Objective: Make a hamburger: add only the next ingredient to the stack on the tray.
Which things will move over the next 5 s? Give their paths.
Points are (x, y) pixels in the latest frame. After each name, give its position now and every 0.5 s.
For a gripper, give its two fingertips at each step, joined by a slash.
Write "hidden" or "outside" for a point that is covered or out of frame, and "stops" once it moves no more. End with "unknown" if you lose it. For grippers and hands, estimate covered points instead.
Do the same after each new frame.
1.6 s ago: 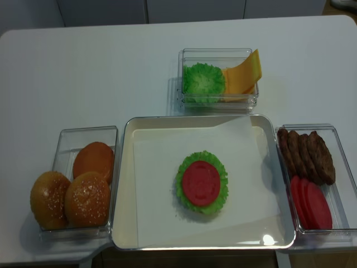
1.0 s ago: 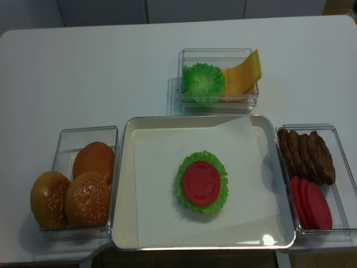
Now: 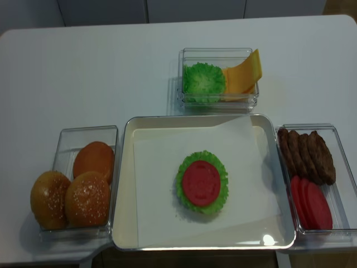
brown meat patty: (287, 152) (287, 152) (287, 152) (287, 152) (287, 152) (287, 152) (287, 152) (288, 152) (289, 150) (290, 139) (284, 122)
black robot gripper: outside outside outside outside outside (274, 154)/(295, 148) (273, 156)/(293, 150) (277, 153)/(292, 149) (280, 147)/(292, 144) (282, 131)/(295, 128) (278, 111)/(292, 109)

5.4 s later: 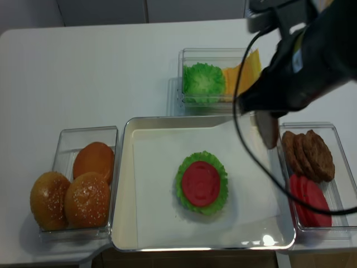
brown meat patty: (267, 124) (221, 154) (218, 162) (219, 168) (218, 169) (217, 170) (214, 173) (210, 177) (206, 181) stops
black robot gripper: (262, 115)/(277, 115) (213, 152)/(226, 146) (210, 162)/(221, 156) (210, 168)/(222, 162) (210, 169)/(222, 162) (205, 171)/(225, 161) (220, 161)/(242, 151) (249, 142)/(271, 135) (279, 123)/(301, 118) outside outside

